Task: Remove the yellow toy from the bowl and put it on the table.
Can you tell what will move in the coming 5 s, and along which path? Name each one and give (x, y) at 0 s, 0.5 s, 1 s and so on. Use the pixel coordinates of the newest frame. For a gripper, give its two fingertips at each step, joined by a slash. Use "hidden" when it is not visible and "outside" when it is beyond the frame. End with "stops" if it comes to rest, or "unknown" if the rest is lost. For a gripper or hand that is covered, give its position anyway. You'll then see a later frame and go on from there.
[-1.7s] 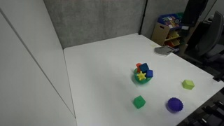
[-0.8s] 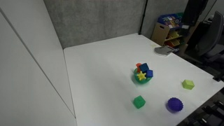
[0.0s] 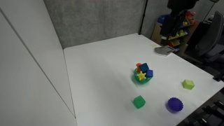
gripper: (174, 36)/(165, 44) (161, 45)/(151, 51) (153, 52)/(143, 57) (152, 60)/(141, 64) (154, 68)/(144, 73) (154, 73)/(144, 78) (151, 74)/(142, 79) (147, 73)/(138, 78) (143, 74)/(137, 78) (140, 74)/(138, 75) (139, 72)/(137, 73)

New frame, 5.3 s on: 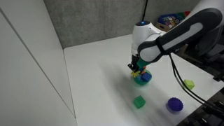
yellow star-shaped toy: (135, 73) (134, 65) (140, 58) (154, 58) (163, 62) (160, 65) (150, 66) (144, 67) stops
gripper: (137, 71)/(135, 72) (136, 64)/(134, 64) (142, 57)/(141, 57) (156, 56)/(154, 57) (167, 61)/(165, 61) (170, 65)/(167, 65) (170, 62)/(161, 64) (164, 58)/(154, 60) (166, 52)/(157, 56) (180, 38)/(169, 42) (190, 29)/(178, 34)

